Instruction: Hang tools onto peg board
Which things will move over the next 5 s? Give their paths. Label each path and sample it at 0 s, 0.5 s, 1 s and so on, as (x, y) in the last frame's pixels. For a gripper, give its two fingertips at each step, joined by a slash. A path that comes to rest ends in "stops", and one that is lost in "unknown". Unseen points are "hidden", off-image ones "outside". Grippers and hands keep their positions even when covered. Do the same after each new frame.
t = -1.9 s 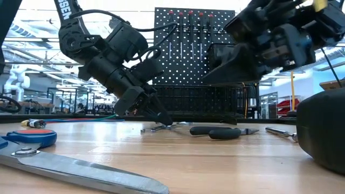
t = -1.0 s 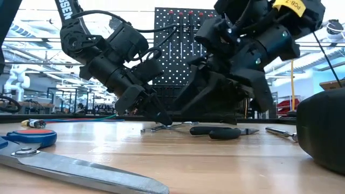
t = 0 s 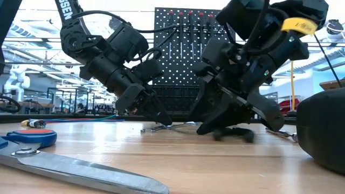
small silver combination wrench: (181, 124) (181, 124) (183, 118) (185, 111) (190, 95) (201, 63) (215, 25) (225, 8) (227, 24) (229, 36) (230, 39)
black-handled pliers: (233, 134) (239, 134) (233, 133) (222, 133) (217, 133) stops
robot's left gripper: (166, 130)/(166, 130) (166, 130)/(166, 130) (166, 131)/(166, 131) (165, 131)/(165, 131) (171, 113)/(170, 114) (167, 105)/(167, 106) (171, 90)/(171, 90) (169, 92)/(169, 92) (169, 93)/(168, 93) (167, 96)/(166, 97) (167, 96)/(166, 97)
robot's right gripper: (199, 141)/(189, 129) (191, 147)/(182, 132) (186, 137)/(181, 125) (182, 124)/(181, 123) (185, 93)/(185, 93) (204, 58)/(204, 58) (222, 18)/(222, 18) outside (225, 26)/(225, 26) (223, 35)/(223, 35) (222, 34)/(224, 35)

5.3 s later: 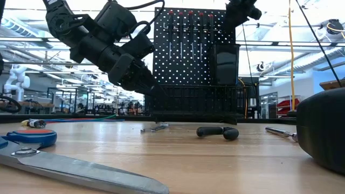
robot's left gripper: (167, 96)/(166, 97) (164, 102)/(162, 102) (162, 112)/(160, 113) (167, 109)/(168, 110) (167, 113)/(167, 113) (166, 120)/(166, 120) (169, 117)/(169, 117) (167, 123)/(167, 123) (166, 125)/(166, 125) (165, 127)/(165, 127) (164, 128)/(164, 128)
robot's right gripper: (221, 34)/(225, 35) (219, 30)/(220, 34) (212, 58)/(212, 62) (197, 93)/(198, 95) (185, 99)/(185, 101) (185, 99)/(185, 101) (185, 99)/(185, 101) (185, 99)/(185, 101) (189, 97)/(186, 98) (167, 110)/(164, 100) (151, 131)/(149, 116)

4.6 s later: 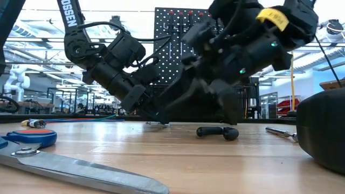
large silver combination wrench: (158, 124) (158, 124) (158, 124) (158, 124) (157, 124) (160, 126) (163, 128) (166, 129) (167, 127) (166, 126) (164, 126)
black-handled pliers: (217, 133) (215, 133) (213, 131) (207, 131) stops
robot's left gripper: (165, 128)/(165, 128) (164, 128)/(164, 128) (164, 128)/(164, 128) (164, 129)/(164, 129) (164, 132)/(164, 132) (167, 129)/(167, 129) (164, 112)/(163, 111) (161, 108)/(159, 107) (161, 108)/(158, 107) (159, 109)/(157, 108) (162, 104)/(161, 100)
robot's right gripper: (162, 118)/(159, 106) (152, 132)/(149, 117) (158, 142)/(156, 128) (160, 154)/(158, 139) (153, 150)/(151, 141) (152, 147)/(152, 144) (159, 128)/(159, 128) (184, 117)/(184, 117) (194, 131)/(194, 131) (195, 137)/(195, 137) (193, 136)/(193, 136)

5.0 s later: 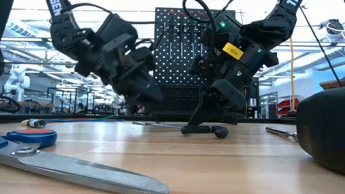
large silver combination wrench: (164, 126) (164, 126) (164, 126) (164, 126) (162, 126) (162, 122) (167, 113) (172, 103) (179, 97) (182, 94) (188, 98)
robot's left gripper: (162, 104)/(161, 100) (158, 106)/(159, 105) (163, 106)/(164, 104) (157, 128)/(159, 129) (150, 133)/(150, 134) (147, 135)/(147, 136) (150, 133)/(150, 134) (166, 103)/(165, 105) (175, 95)/(174, 97) (176, 94)/(176, 96) (176, 87)/(174, 97)
robot's right gripper: (193, 136)/(193, 136) (193, 136)/(193, 136) (193, 136)/(193, 136) (193, 136)/(193, 136) (191, 135)/(191, 135) (186, 132)/(186, 132) (179, 105)/(179, 105) (186, 105)/(190, 111) (182, 98)/(184, 106) (183, 102)/(184, 103) (187, 105)/(187, 105)

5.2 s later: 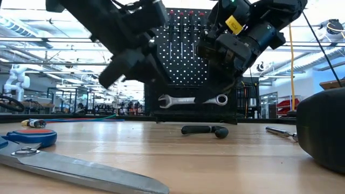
large silver combination wrench: (192, 101) (209, 68) (198, 47) (186, 25) (178, 18) (173, 21) (175, 24) (188, 27) (186, 30) (185, 33) (190, 34)
robot's left gripper: (171, 79)/(169, 90) (141, 60)/(140, 64) outside (169, 1)/outside (170, 11)/outside (170, 11)/(169, 2) outside (197, 9)/(197, 8) (195, 18)/(195, 18) (195, 20)/(195, 17) (179, 30)/(179, 26)
robot's right gripper: (195, 109)/(195, 109) (211, 79)/(211, 79) (191, 16)/(191, 16) (180, 18)/(180, 19) (166, 32)/(166, 33) (164, 29)/(164, 29) (164, 24)/(164, 25) (167, 23)/(168, 30) (169, 33)/(170, 38) (171, 41)/(171, 41) (177, 36)/(177, 36)

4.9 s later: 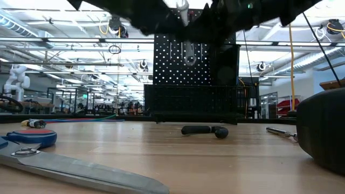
large silver combination wrench: (187, 33) (203, 34) (220, 35) hidden hidden hidden hidden hidden hidden hidden hidden
robot's left gripper: (184, 29)/(185, 25) (153, 21)/(151, 16) (139, 18)/(140, 12) (139, 18)/(140, 12) (139, 18)/(140, 12) (139, 19)/(139, 12) outside (131, 1)/outside (133, 8)/outside (134, 11)/(124, 0) (134, 11)/(124, 0)
robot's right gripper: (174, 42)/(174, 42) (210, 9)/(211, 9) (221, 25)/(221, 25) (220, 37)/(220, 37) (219, 39)/(220, 39) (218, 36)/(225, 37) (216, 22)/(218, 30) (241, 93)/(240, 96) (271, 132)/(252, 127) (288, 137)/(265, 131) (282, 119)/(261, 114)

